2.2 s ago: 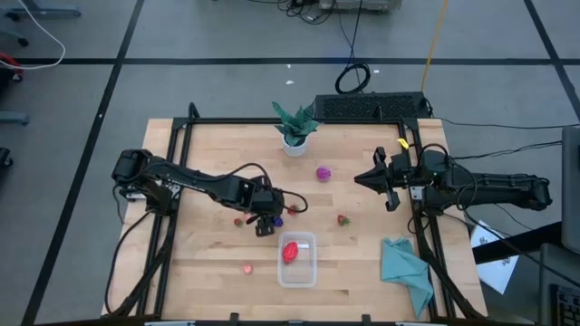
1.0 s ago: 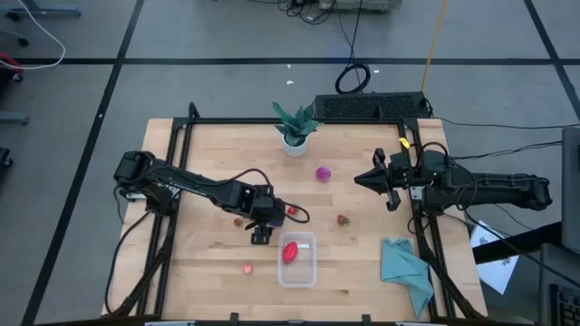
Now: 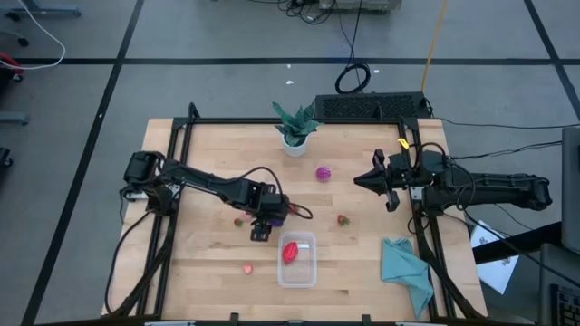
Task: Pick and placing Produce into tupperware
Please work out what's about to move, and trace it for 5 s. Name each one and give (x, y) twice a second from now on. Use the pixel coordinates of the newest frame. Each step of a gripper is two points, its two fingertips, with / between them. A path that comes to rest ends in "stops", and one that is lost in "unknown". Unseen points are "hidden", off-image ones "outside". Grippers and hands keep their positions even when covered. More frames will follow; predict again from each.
purple grape bunch: (275, 220) (275, 220) (275, 220) (275, 220) hidden hidden hidden hidden hidden (292, 245) (294, 254)
robot's left gripper: (273, 210)/(271, 227) (274, 210)/(271, 227) (274, 216)/(271, 232) (274, 216)/(271, 231) (274, 217)/(272, 229) (271, 212)/(270, 225) (270, 208)/(269, 221) (277, 212)/(276, 227) (289, 231)/(286, 247) (295, 241)/(292, 257) (302, 248)/(299, 263)

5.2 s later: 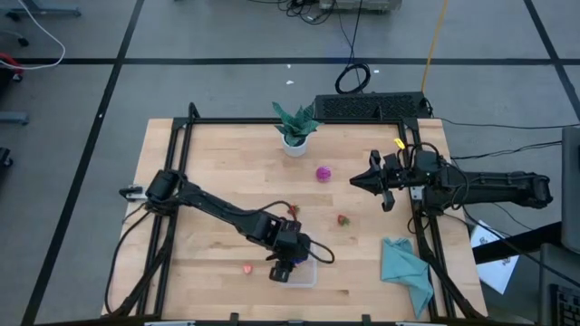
purple grape bunch: (295, 258) (297, 262) (298, 265) (298, 264) (298, 264) (298, 266) (298, 267) (298, 267) (298, 267) (298, 267) (301, 272)

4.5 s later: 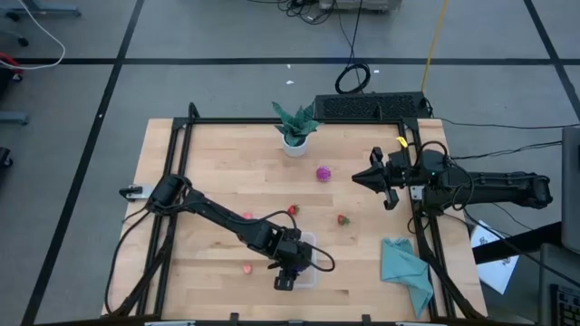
robot's left gripper: (301, 260)/(298, 275) (301, 259)/(299, 276) (303, 258)/(300, 277) (294, 247)/(291, 265) (275, 225)/(274, 243) (261, 216)/(261, 233) (238, 198)/(242, 212) (241, 196)/(245, 210) (241, 195)/(245, 209) (243, 196)/(247, 210) (249, 208)/(252, 222)

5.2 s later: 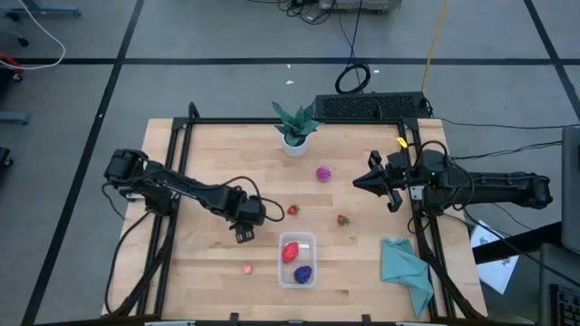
robot's left gripper: (246, 211)/(249, 224) (247, 209)/(251, 222) (246, 209)/(250, 222) (246, 210)/(250, 223) (248, 213)/(250, 221) (248, 213)/(250, 220) (249, 213)/(251, 220) (267, 215)/(268, 222) (287, 243)/(287, 252) (298, 257)/(297, 265) (294, 266)/(294, 275)

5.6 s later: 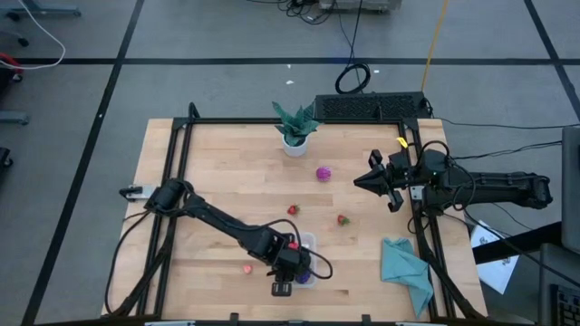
robot's left gripper: (293, 267)/(292, 276) (293, 267)/(293, 275) (293, 263)/(293, 277) (289, 253)/(288, 266) (272, 230)/(272, 244) (251, 215)/(253, 228) (234, 211)/(238, 223) (235, 219)/(239, 229) (236, 212)/(241, 222) (236, 215)/(241, 224) (233, 216)/(237, 226)

